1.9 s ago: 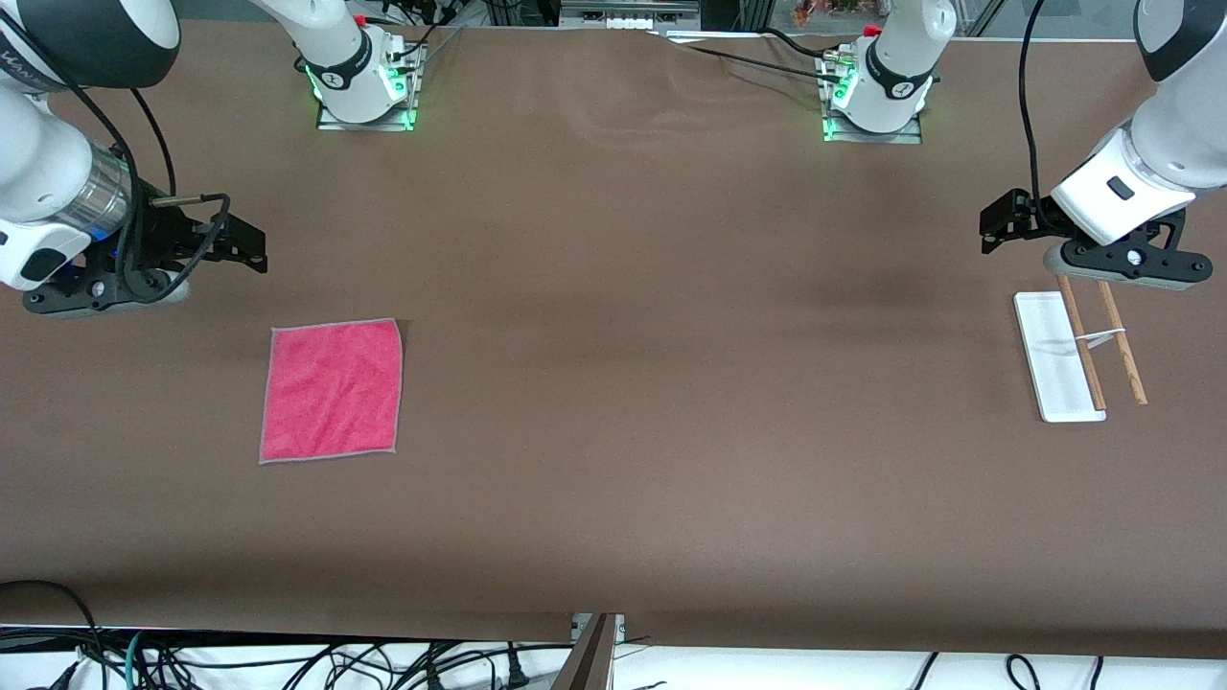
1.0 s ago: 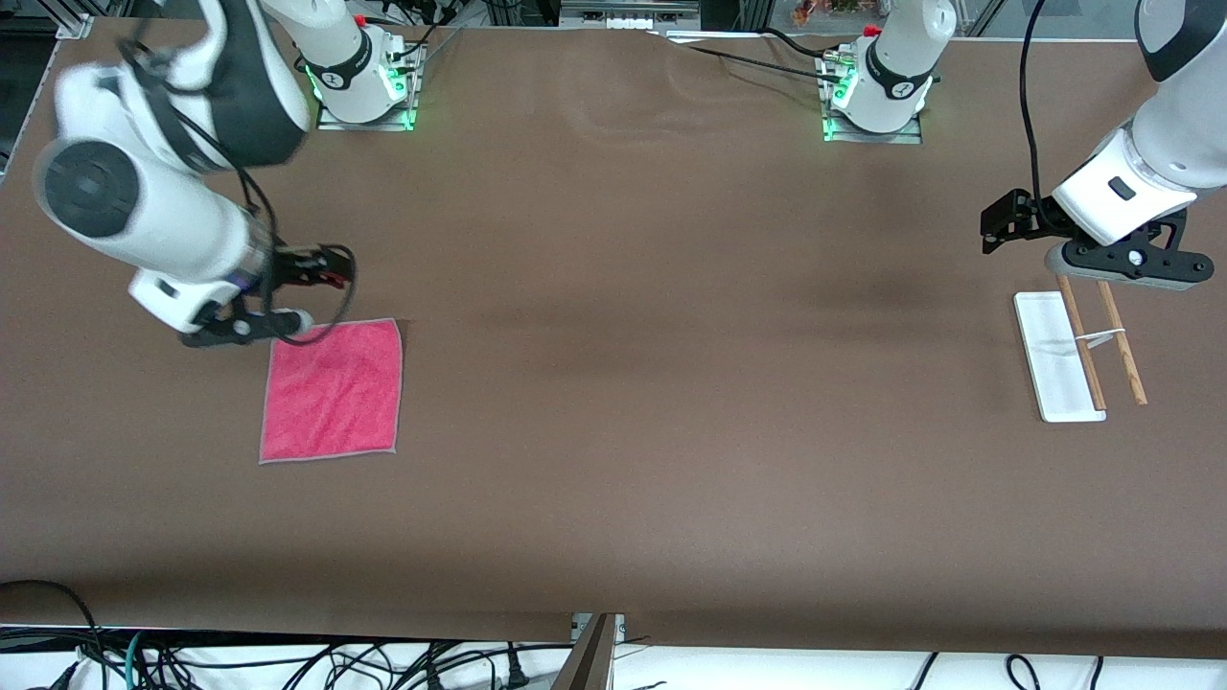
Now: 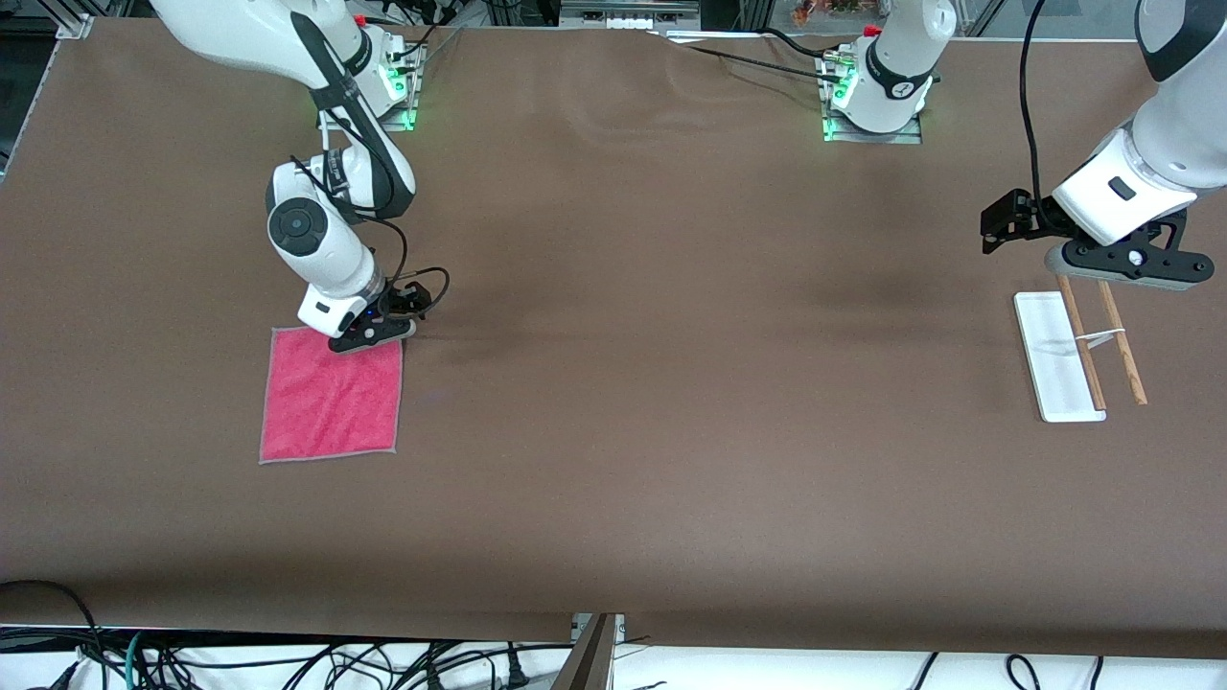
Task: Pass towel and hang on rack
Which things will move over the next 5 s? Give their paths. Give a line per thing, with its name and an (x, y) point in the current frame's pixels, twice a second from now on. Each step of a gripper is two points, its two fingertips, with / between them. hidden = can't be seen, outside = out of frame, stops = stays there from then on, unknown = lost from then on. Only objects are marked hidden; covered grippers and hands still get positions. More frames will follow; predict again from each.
pink and grey towel: (332, 391) (332, 391) (332, 392) (341, 387) (378, 357) (425, 322) (535, 270) (583, 247) (641, 242) (653, 243) (652, 244)
robot's left gripper: (989, 241)/(1069, 250) (989, 241)/(1069, 250) (989, 241)/(1069, 250) (989, 241)/(1069, 250) (989, 241)/(1069, 250) (989, 241)/(1069, 250) (989, 240)/(1069, 249) (978, 229)/(1054, 247) (913, 202)/(973, 239) (831, 208)/(862, 259) (771, 231)/(782, 291)
robot's right gripper: (371, 330)/(419, 316) (375, 333)/(413, 320) (388, 330)/(393, 329) (382, 339)/(383, 339) (348, 320)/(349, 319) (401, 265)/(402, 265) (516, 204)/(517, 204) (589, 174)/(590, 174) (650, 171)/(651, 172) (665, 169)/(667, 169) (665, 169)/(666, 170)

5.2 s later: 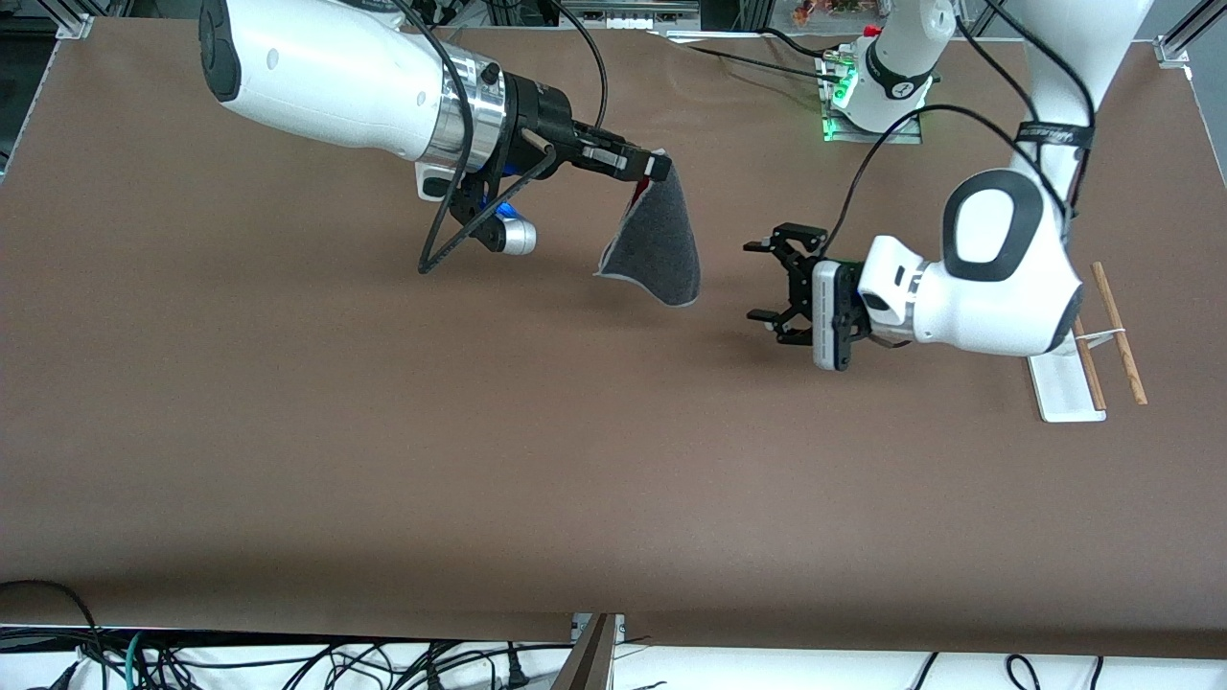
pink and grey towel: (654, 243) (652, 247) (653, 246) (654, 246) (662, 254) (675, 274) (708, 316) (804, 319) (904, 326) (1003, 335) (1070, 331)
robot's left gripper: (744, 246)/(750, 307) (707, 257)/(706, 318) (673, 260)/(668, 310) (669, 283)/(669, 287) (670, 284)/(670, 285) (684, 283)/(683, 285) (716, 276)/(716, 278) (805, 278)/(805, 280) (940, 292)/(940, 294) (1070, 295)/(1070, 297) (1148, 290)/(1149, 291)
robot's right gripper: (665, 169)/(666, 170) (665, 169)/(666, 170) (664, 170)/(665, 170) (664, 170)/(665, 171) (664, 170)/(665, 171) (645, 171)/(669, 183) (568, 214)/(606, 248) (447, 268)/(492, 286) (293, 273)/(361, 270) (190, 243)/(266, 235) (174, 246)/(252, 240)

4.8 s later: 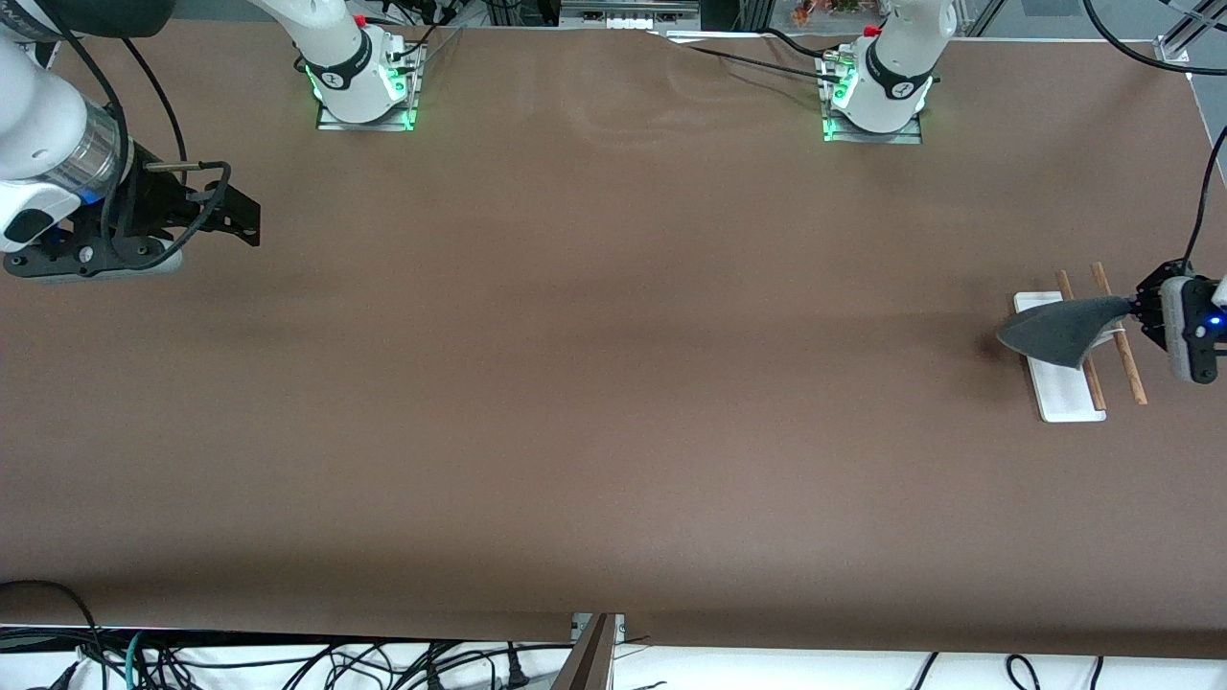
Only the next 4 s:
pink and grey towel: (1060, 330) (1088, 333) (1115, 335) (1107, 334) (1093, 333) stops
robot's left gripper: (1129, 290)/(1129, 291) (1189, 292)/(1189, 294) (1225, 286)/outside (1208, 292)/(1208, 294) (1201, 280)/(1213, 312) outside (1215, 293)/outside (1136, 290)/(1183, 346) (1045, 283)/(1126, 303)

